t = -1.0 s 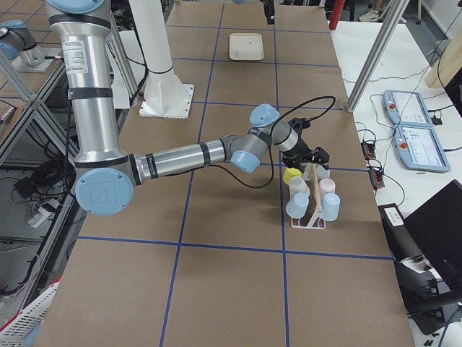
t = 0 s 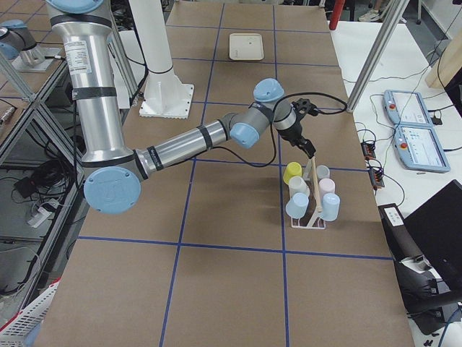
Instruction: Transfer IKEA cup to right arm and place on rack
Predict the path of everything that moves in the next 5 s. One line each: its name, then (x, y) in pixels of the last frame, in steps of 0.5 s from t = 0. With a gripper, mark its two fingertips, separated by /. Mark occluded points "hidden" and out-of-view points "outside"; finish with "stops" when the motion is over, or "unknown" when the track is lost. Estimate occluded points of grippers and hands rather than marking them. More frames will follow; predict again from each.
robot's left gripper: outside/(264, 0) outside outside outside outside stops
robot's right gripper: (295, 145)/(311, 156) (289, 136)/(303, 149) (283, 148)/(296, 164) (265, 179)/(276, 200) (237, 209)/(243, 234) (231, 218)/(234, 243) (237, 216)/(239, 241) (237, 214)/(240, 240) (237, 213)/(240, 239) (237, 211)/(240, 237) (237, 210)/(240, 235)

